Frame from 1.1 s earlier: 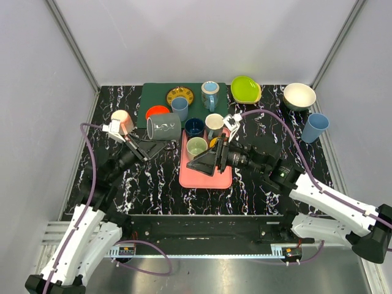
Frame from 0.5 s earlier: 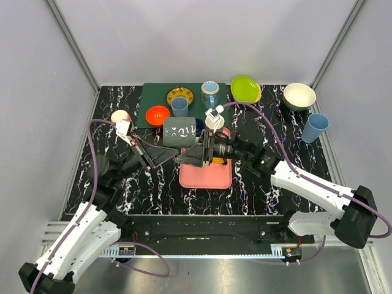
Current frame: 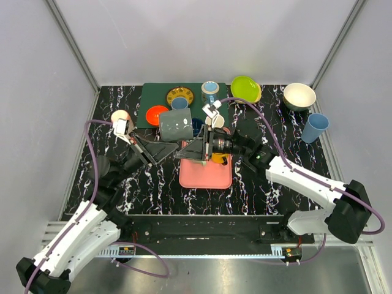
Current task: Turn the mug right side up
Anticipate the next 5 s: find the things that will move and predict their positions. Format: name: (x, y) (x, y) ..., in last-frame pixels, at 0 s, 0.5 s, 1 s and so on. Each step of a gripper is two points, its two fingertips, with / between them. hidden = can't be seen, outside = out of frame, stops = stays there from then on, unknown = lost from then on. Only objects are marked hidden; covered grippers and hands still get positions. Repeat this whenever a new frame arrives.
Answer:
dark grey mug: (176, 126) (183, 129) (203, 144) (216, 173) stops
robot's left gripper: (179, 144)/(179, 145) (179, 151)/(181, 153) (155, 151)/(165, 147) (143, 159)/(155, 152) (142, 160)/(155, 154) (141, 161)/(156, 154) (122, 148)/(136, 137) (121, 136)/(133, 129) (120, 132)/(129, 127) (123, 130)/(128, 127) (124, 127)/(126, 126)
robot's right gripper: (176, 155)/(176, 154) (184, 153)/(185, 152) (208, 174)/(210, 173) (228, 194)/(231, 192) (223, 193)/(226, 191) (221, 193)/(229, 190) (212, 172)/(226, 166) (217, 167)/(231, 160) stops

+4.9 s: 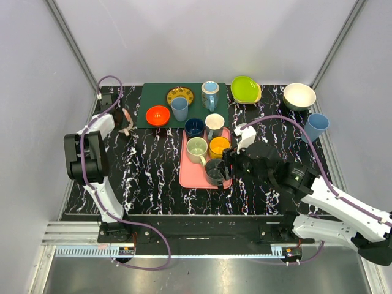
pink mug: (123, 121) (124, 110) (167, 116) (170, 118) (173, 120) (178, 121) (186, 152) (191, 171) stops
robot's left gripper: (124, 127)/(126, 126) (125, 121)/(127, 120) (165, 129)/(166, 128) (177, 137)/(177, 137) (179, 139)/(179, 139) (176, 141)/(179, 142) (130, 154)/(145, 144) (128, 161)/(145, 151) (128, 164)/(146, 154) (130, 163)/(148, 154) (142, 159)/(163, 152)
robot's right gripper: (217, 166)/(231, 159) (210, 163)/(225, 156) (191, 151)/(198, 145) (182, 152)/(183, 150) (176, 148)/(176, 148) (177, 149)/(178, 148) (195, 175)/(197, 173) (202, 188)/(204, 186) (202, 190)/(205, 188) (183, 183)/(201, 173) (239, 136)/(263, 137)

